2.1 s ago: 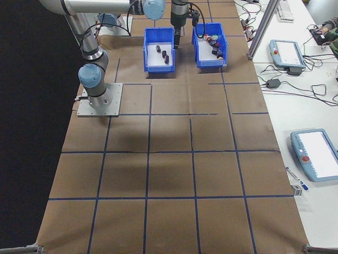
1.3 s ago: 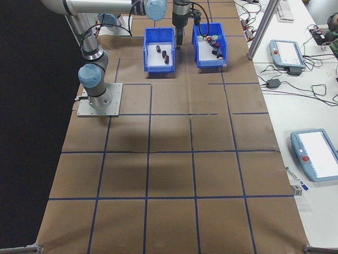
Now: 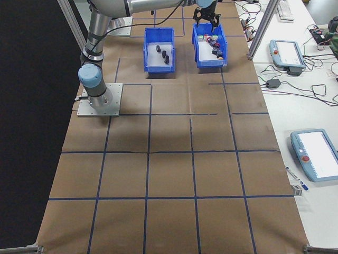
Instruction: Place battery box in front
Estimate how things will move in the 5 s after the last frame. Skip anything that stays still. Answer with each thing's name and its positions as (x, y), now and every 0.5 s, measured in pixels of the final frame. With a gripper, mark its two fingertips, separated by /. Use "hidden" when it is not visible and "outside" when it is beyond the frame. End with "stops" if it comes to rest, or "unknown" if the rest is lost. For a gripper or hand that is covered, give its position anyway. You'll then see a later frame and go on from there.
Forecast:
blue bin with dark cylindrical batteries: (160, 50) (160, 50) (160, 50) (160, 50) (160, 50) (160, 50) (161, 50) (166, 45) (173, 37) (187, 39) (202, 42)
blue bin with colorful push buttons: (210, 46) (210, 46) (210, 46) (210, 46) (210, 46) (211, 46) (214, 44) (224, 48) (237, 54) (235, 66) (232, 80)
left gripper: outside (128, 29)/(141, 31) (131, 32)/(145, 32) (134, 35)/(148, 36) (137, 39)/(150, 39) (140, 41)/(151, 42) (144, 40)/(150, 40) (150, 34)/(153, 34) (157, 25)/(160, 25) (171, 28)/(174, 28) (185, 32)/(188, 32)
right gripper: (197, 27)/(212, 31) (194, 22)/(209, 23) (190, 26)/(205, 26) (189, 30)/(203, 30) (188, 35)/(200, 35) (190, 37)/(199, 37) (198, 33)/(203, 33) (207, 34)/(211, 34) (219, 40)/(222, 40) (217, 51)/(221, 51) (214, 63)/(218, 64)

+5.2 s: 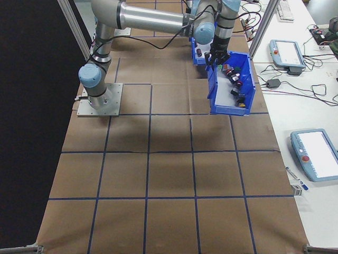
blue bin with dark cylindrical batteries: (206, 43) (212, 47) (212, 48) stops
blue bin with colorful push buttons: (231, 84) (209, 90) (202, 92) (196, 90) (184, 82) (172, 74) (168, 66) (168, 58) stops
left gripper: (190, 33)/(193, 33) (194, 34)/(199, 34) (192, 27)/(201, 27) (190, 20)/(202, 22) outside outside outside outside outside outside outside
right gripper: (213, 67)/(217, 68) (189, 74)/(193, 74) (182, 75)/(186, 75) (176, 74)/(180, 74) (166, 67)/(170, 67) (156, 59)/(160, 59) (152, 52)/(155, 52) (150, 45)/(154, 45) (150, 43)/(157, 43) (151, 43)/(163, 42) (157, 44)/(171, 43)

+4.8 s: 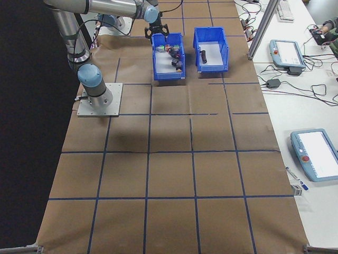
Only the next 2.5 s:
right gripper: (151, 43)/(165, 41) (163, 45)/(177, 45) (176, 43)/(185, 47) (183, 43)/(187, 48) (187, 43)/(186, 49) (187, 42)/(185, 49)

